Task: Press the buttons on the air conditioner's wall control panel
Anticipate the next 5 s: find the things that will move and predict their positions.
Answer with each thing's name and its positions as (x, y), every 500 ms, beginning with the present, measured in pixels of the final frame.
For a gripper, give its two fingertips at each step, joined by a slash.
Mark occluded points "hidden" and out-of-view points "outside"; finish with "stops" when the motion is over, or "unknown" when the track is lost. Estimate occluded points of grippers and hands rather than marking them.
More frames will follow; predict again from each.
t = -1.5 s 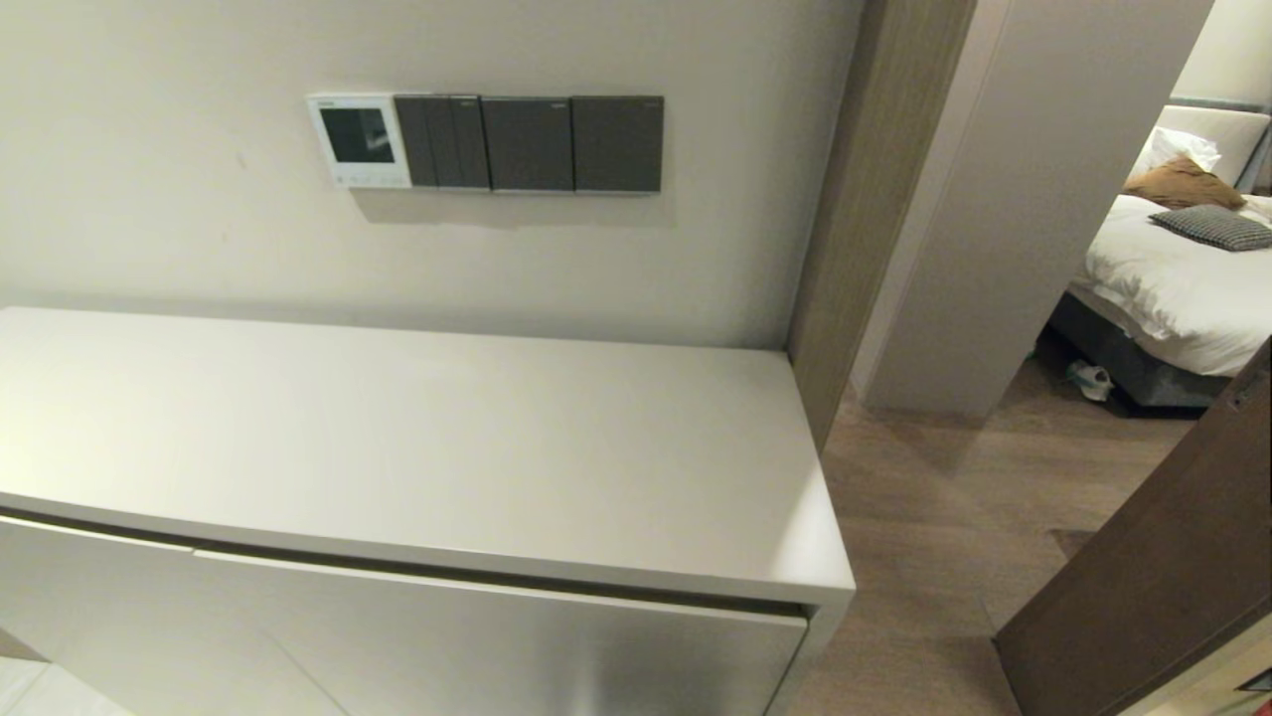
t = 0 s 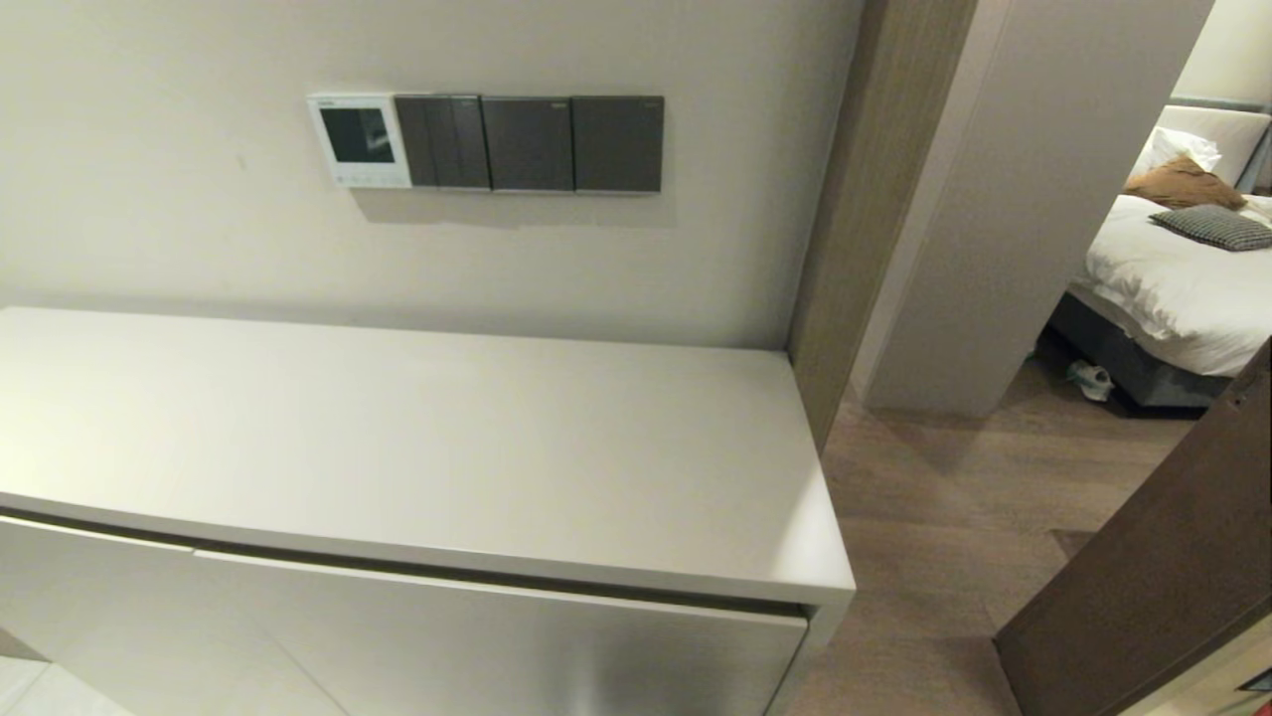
robot's left gripper: outside outside outside (123, 152)/(126, 151) (276, 161)/(279, 161) (337, 152)/(339, 152) (368, 163)/(370, 163) (390, 177)/(391, 176) (392, 180)/(393, 179) (389, 185)/(391, 185) (382, 177)/(384, 176)

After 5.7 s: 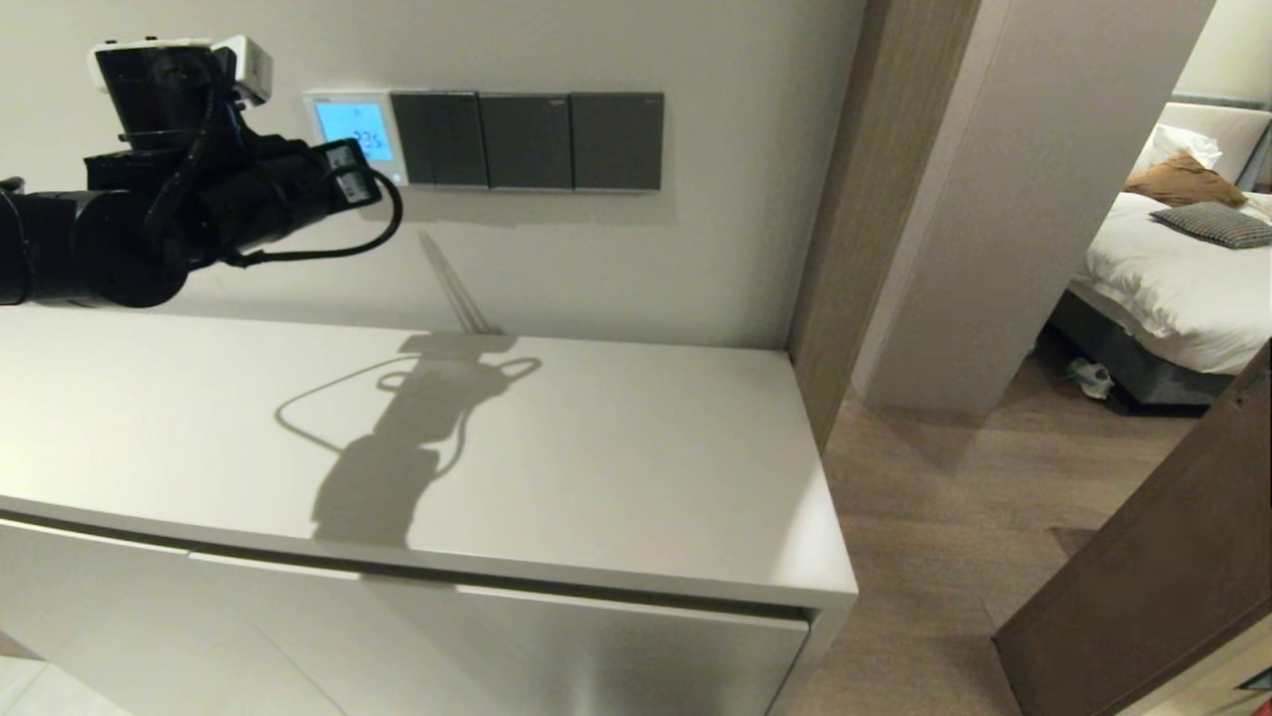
robot's left gripper: (360, 168)/(361, 168) (355, 174)/(357, 173) (364, 179)/(366, 179) stops

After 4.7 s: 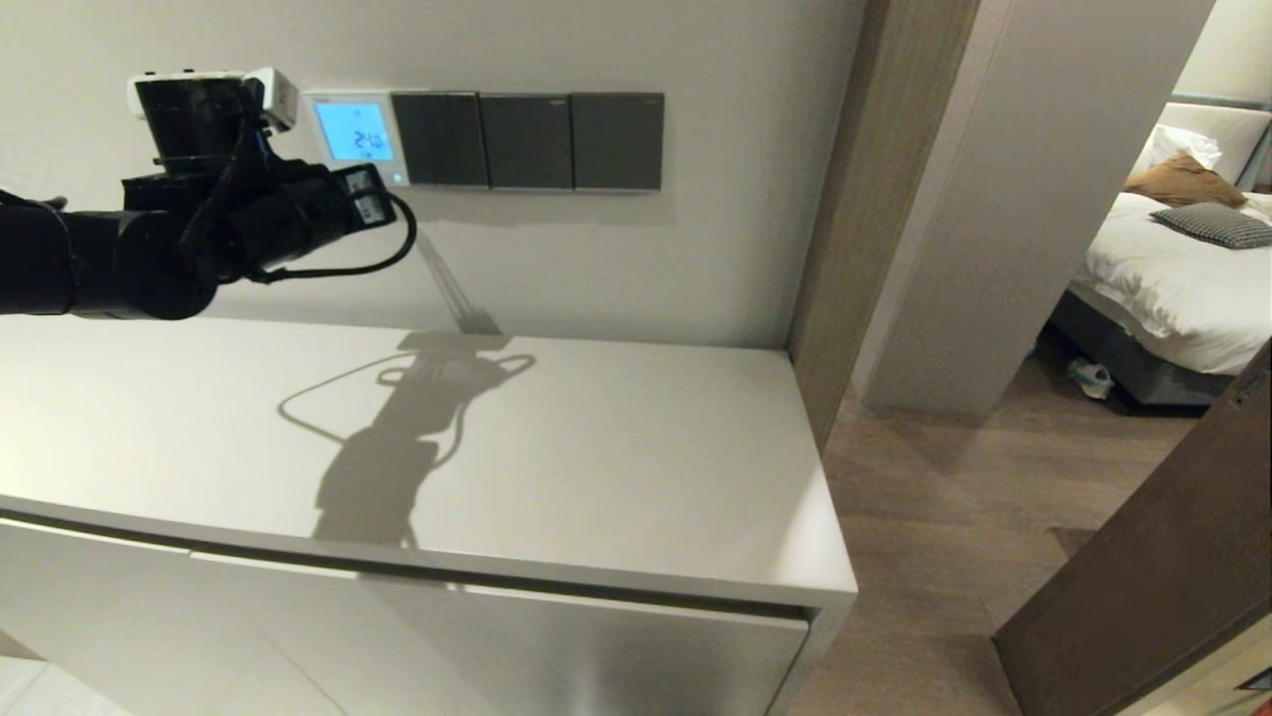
robot's left gripper: (375, 190)/(377, 190) (369, 183)/(370, 182) (373, 184)/(375, 184) (381, 189)/(383, 189) (380, 189)/(382, 189) (373, 182)/(375, 181) (376, 185)/(377, 184) (380, 190)/(382, 189) (371, 184)/(373, 184) (342, 177)/(344, 177) (244, 171)/(247, 170)

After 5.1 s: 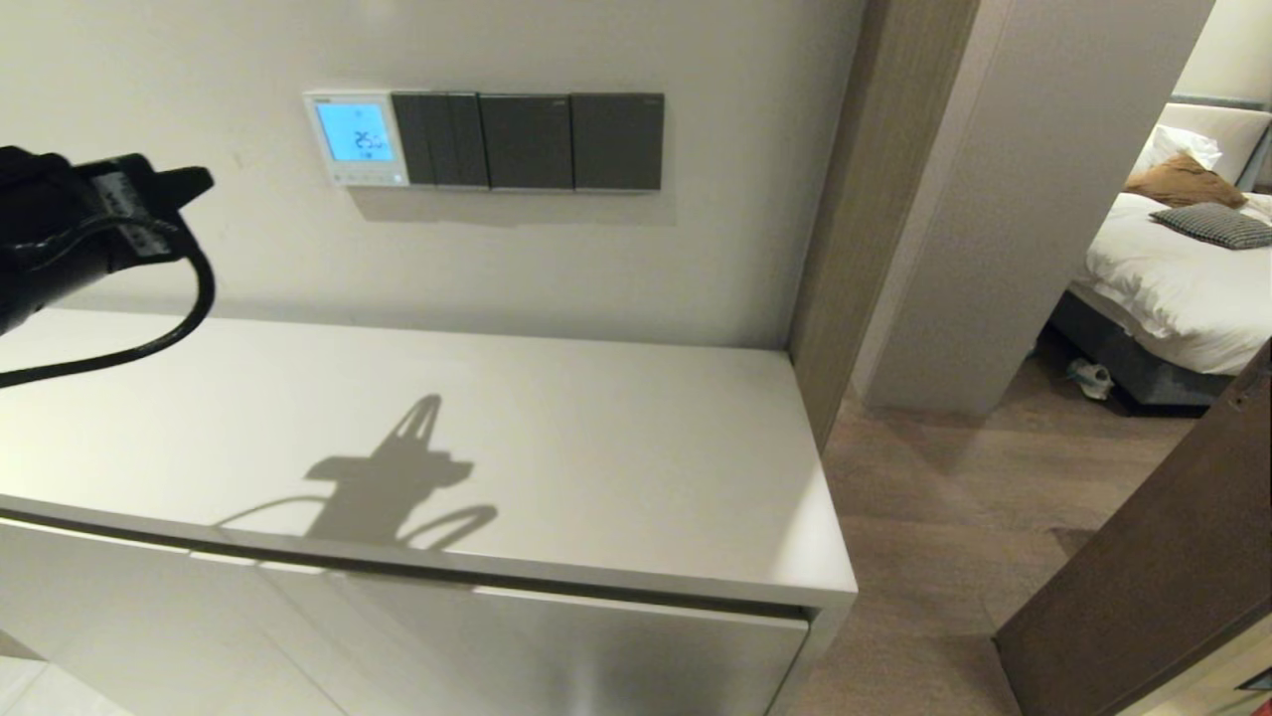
robot's left gripper: (198, 177)/(201, 176) (56, 385)/(59, 385) outside outside outside outside stops

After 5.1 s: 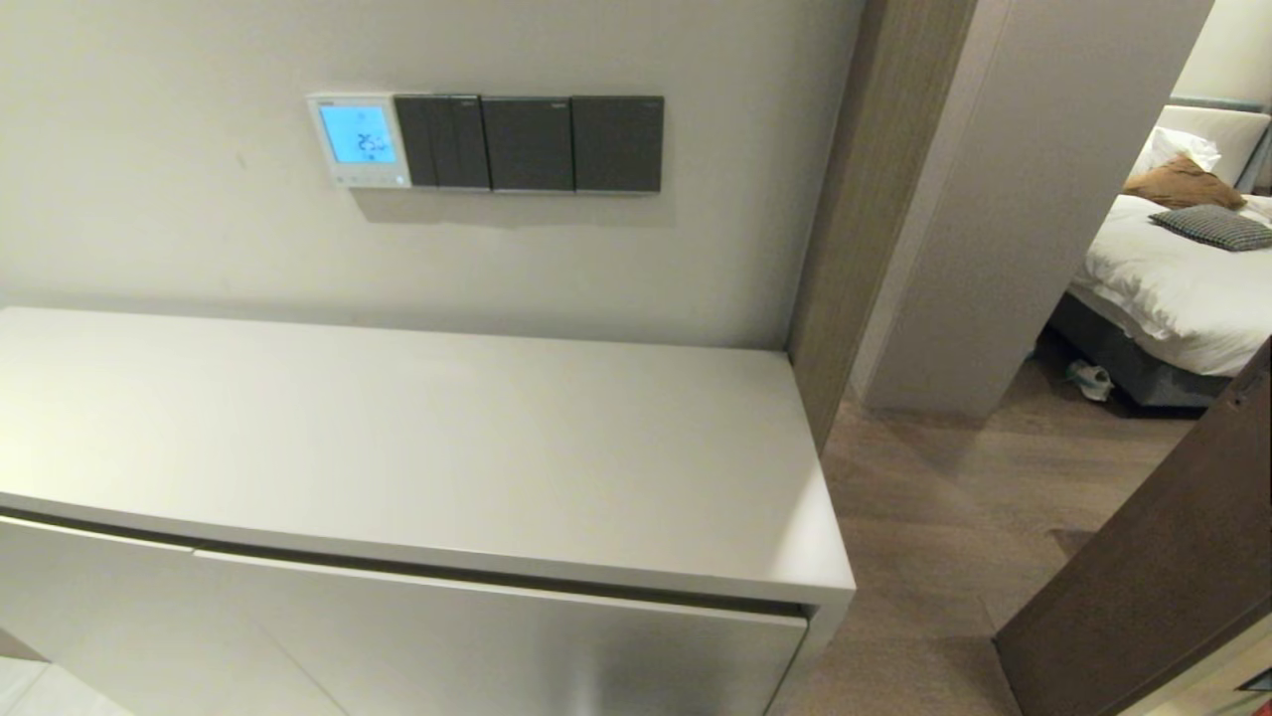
robot's left gripper: outside outside outside outside outside (201, 237)/(204, 236) (344, 199)/(346, 198) (393, 187)/(395, 187) stops

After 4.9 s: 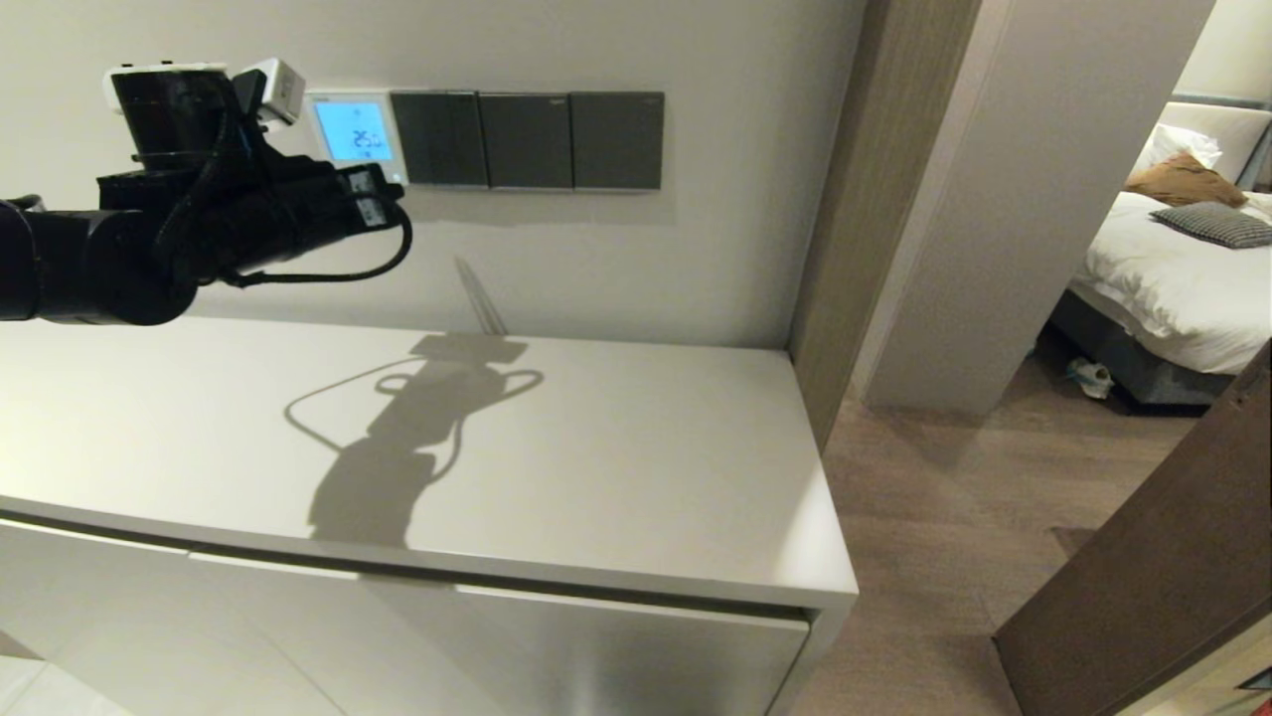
robot's left gripper: (394, 189)/(396, 188) (390, 187)/(392, 187) (394, 190)/(395, 190) (394, 186)/(395, 186) (392, 193)/(393, 193) (345, 191)/(347, 191) (164, 205)/(166, 205) outside outside outside outside

